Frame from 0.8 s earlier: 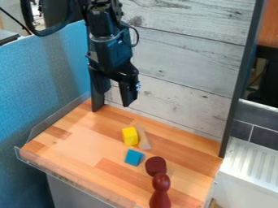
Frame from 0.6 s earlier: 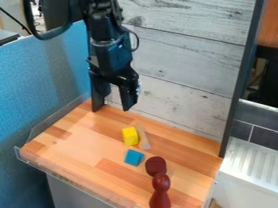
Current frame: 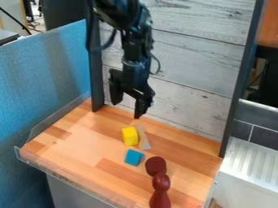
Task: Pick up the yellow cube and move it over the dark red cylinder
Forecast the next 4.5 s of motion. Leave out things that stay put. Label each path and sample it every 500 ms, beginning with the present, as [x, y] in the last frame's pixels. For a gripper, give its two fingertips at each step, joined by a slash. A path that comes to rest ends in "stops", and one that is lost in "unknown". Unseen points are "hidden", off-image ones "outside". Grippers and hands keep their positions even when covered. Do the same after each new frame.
yellow cube: [130, 136] [130, 136] [130, 136] [130, 137] [130, 139] [132, 140] [142, 132] [152, 149] [158, 155] [163, 159]
black robot gripper: [115, 104]/[137, 118] [120, 111]/[134, 130] [121, 117]/[132, 135] [121, 123]/[130, 140] [122, 129]/[131, 143] [125, 132]/[133, 143] [134, 124]/[142, 135] [144, 140]/[151, 152] [150, 145]/[158, 158] [155, 149]/[163, 163]

